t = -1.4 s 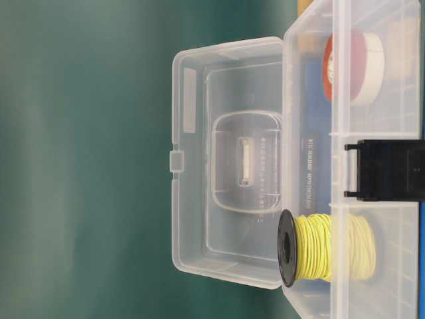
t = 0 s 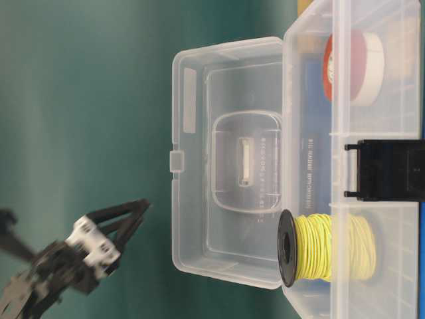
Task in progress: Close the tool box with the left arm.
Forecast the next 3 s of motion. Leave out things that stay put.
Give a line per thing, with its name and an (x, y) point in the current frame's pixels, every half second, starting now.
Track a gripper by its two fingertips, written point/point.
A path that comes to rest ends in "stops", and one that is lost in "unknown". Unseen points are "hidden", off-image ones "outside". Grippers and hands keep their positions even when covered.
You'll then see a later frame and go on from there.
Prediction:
clear plastic toolbox lid: (228, 163) (228, 163) (226, 163) (215, 163) (215, 163) (255, 162) (282, 161)
black robot gripper: (149, 205)/(146, 201) (197, 184)/(193, 180) (188, 193)/(185, 189) (165, 206)/(161, 200) (187, 242)/(183, 231) (157, 269)/(153, 258) outside

